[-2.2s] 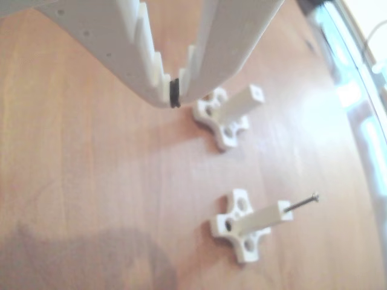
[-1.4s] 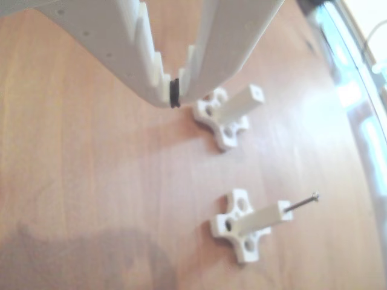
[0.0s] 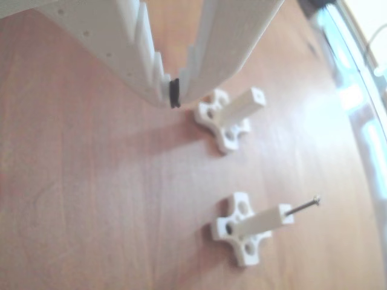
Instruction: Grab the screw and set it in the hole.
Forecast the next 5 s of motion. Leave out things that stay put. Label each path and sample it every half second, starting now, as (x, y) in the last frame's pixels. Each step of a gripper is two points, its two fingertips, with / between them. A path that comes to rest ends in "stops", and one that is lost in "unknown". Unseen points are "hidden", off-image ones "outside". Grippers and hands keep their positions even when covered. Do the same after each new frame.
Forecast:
metal screw: (304, 206) (305, 202) (301, 199) (282, 197) (259, 190) (206, 180) (207, 154) (213, 138) (210, 127) (202, 115) (201, 108)
white robot gripper: (172, 105)/(178, 104) (172, 105)/(178, 104) (173, 105)/(179, 105) (174, 110)/(203, 109) (174, 115)/(247, 115) (174, 108)/(253, 109) stops

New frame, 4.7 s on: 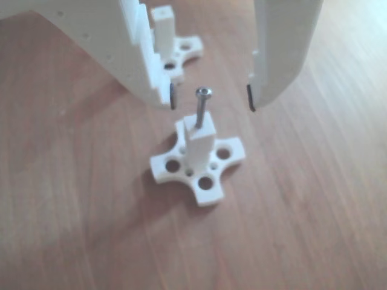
metal screw: (201, 108) (201, 108) (199, 106) (198, 103) (197, 101) (193, 101) (188, 97) (185, 93) (182, 93) (180, 94) (178, 95)
white robot gripper: (174, 106)/(253, 108) (174, 107)/(253, 109) (174, 108)/(248, 109) (174, 108)/(239, 109) (174, 108)/(233, 109) (174, 108)/(226, 109) (174, 107)/(217, 109) (173, 106)/(209, 108) (173, 107)/(198, 107) (173, 107)/(186, 107) (173, 107)/(184, 107)

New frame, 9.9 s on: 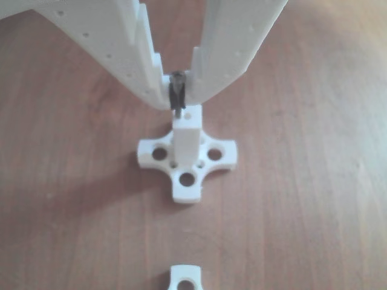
metal screw: (178, 94) (178, 94) (178, 94) (178, 94) (182, 92) (188, 84) (188, 74) hidden (272, 101) (291, 94) (302, 83)
white robot gripper: (173, 106)/(184, 106) (173, 106)/(184, 106) (173, 107)/(184, 106) (173, 107)/(184, 106) (173, 106)/(189, 107) (174, 106)/(207, 107) (173, 106)/(210, 107) (172, 106)/(183, 105) (172, 106)/(178, 105) stops

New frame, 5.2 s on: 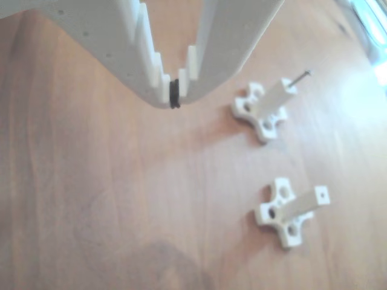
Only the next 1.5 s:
metal screw: (300, 79) (276, 71) stops

